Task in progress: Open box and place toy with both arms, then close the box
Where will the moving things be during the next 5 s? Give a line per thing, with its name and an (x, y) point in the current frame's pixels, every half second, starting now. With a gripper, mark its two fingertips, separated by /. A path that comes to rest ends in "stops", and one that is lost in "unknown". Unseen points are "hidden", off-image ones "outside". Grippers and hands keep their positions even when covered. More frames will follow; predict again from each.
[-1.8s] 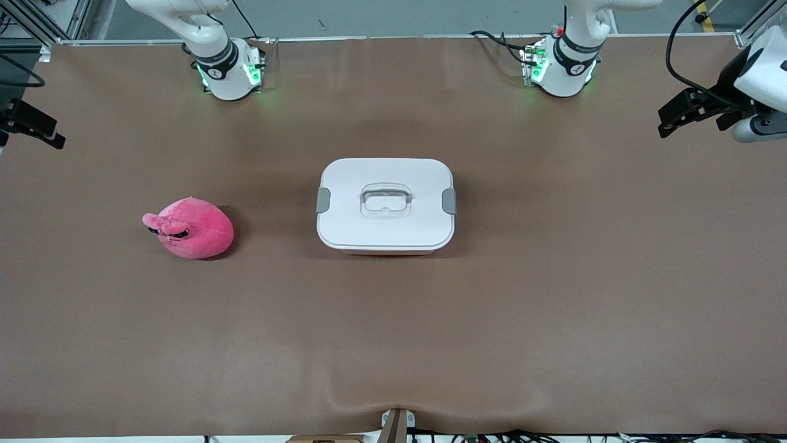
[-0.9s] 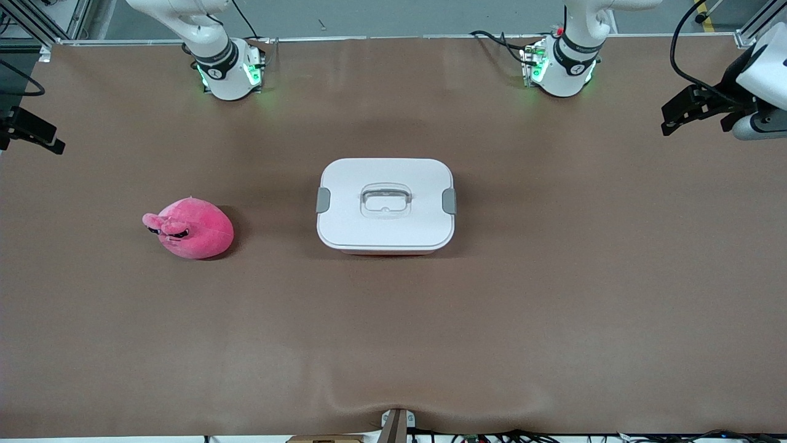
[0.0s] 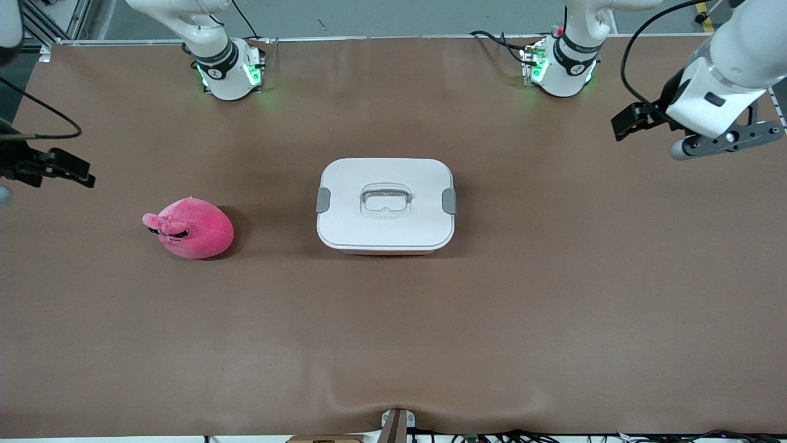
robot's left gripper: (618, 136)/(668, 127) (578, 148)/(622, 130) (526, 159)/(561, 132) (481, 169)/(505, 137) (436, 181)/(449, 147) (410, 189)/(416, 157) (396, 199)/(396, 169) (387, 204)/(387, 178) (386, 205)/(387, 185) (386, 199)/(386, 195) (385, 200)/(385, 198)
robot's right gripper: (42, 182)/(91, 183) (77, 214)/(122, 212) (110, 224)/(150, 223) (140, 221)/(177, 217) (148, 223)/(178, 221) (155, 225)/(179, 224) (160, 227)/(178, 225) (169, 227)/(169, 227) (151, 222)/(152, 222) (146, 218)/(147, 218) (155, 211)/(156, 210)

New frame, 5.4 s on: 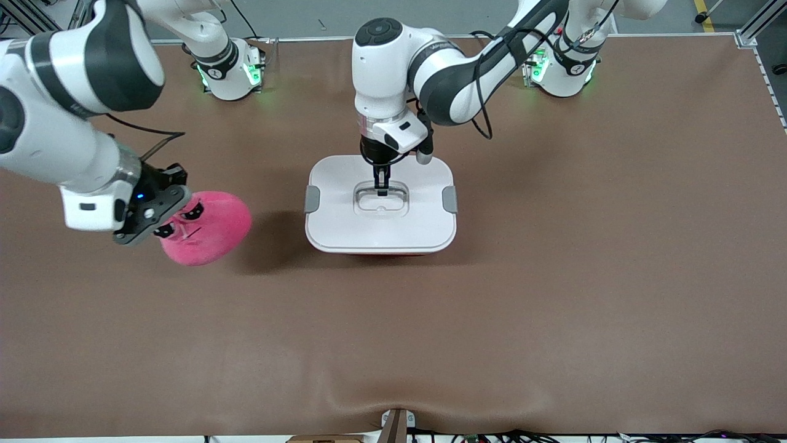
pink plush toy: (204, 228) (242, 213) (262, 204) (306, 189) (325, 191) (343, 193) (355, 199) (364, 206) (374, 213) (397, 213) (400, 213)
white box lid with handle: (381, 204) (408, 200) (463, 199) (525, 204) (569, 209) (613, 213) (624, 212) (629, 209) (633, 206) (620, 203) (569, 193)
robot's left gripper: (381, 195)/(381, 192) (408, 190)/(408, 187) (466, 192)/(466, 189) (541, 201)/(542, 198) (598, 213)/(600, 210) (626, 214)/(628, 212) (637, 210)/(639, 208) (642, 206)/(644, 204) (644, 206)/(646, 204) (634, 204)/(636, 202) (580, 193)/(582, 190)
robot's right gripper: (178, 205)/(178, 204) (210, 191)/(210, 190) (246, 168)/(247, 167) (299, 150)/(299, 149) (329, 150)/(328, 149) (341, 159)/(340, 158) (341, 159)/(340, 159) (341, 161)/(340, 160) (340, 170)/(337, 159) (326, 189)/(317, 153) (231, 199)/(245, 158)

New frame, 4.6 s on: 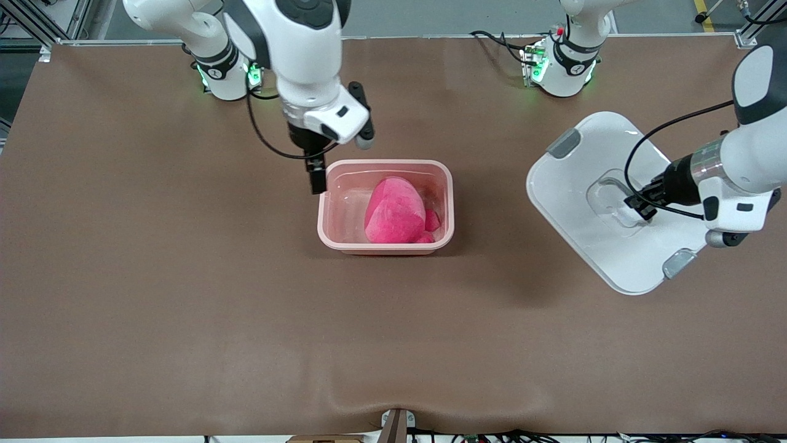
white box lid with handle: (619, 203) (562, 192) (506, 195) (449, 199) (397, 202) (392, 204) stops
robot's left gripper: (630, 204)/(632, 201) (571, 192)/(573, 189) (475, 193)/(476, 190) (421, 196)/(422, 194) (398, 197)/(398, 194) (391, 203)/(391, 200) (382, 199)/(383, 197) (381, 198)/(382, 196) (384, 198)/(384, 196) (386, 195)/(386, 193) (389, 202)/(391, 189)
robot's right gripper: (319, 190)/(312, 153) (218, 200)/(235, 159) (139, 204)/(174, 166) (68, 195)/(116, 169) (4, 157)/(54, 154) (8, 155)/(59, 155) stops

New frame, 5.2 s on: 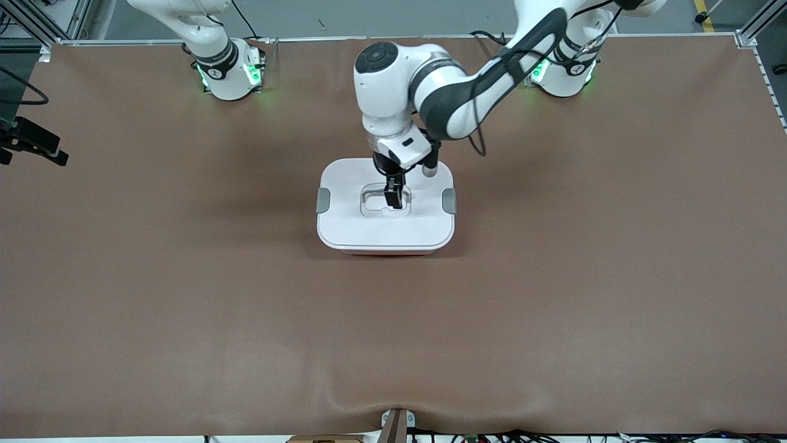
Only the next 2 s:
robot's left gripper: (398, 206)/(401, 185) (449, 203)/(461, 167) (526, 210)/(548, 173) (596, 207)/(631, 177) (654, 182)/(701, 162)

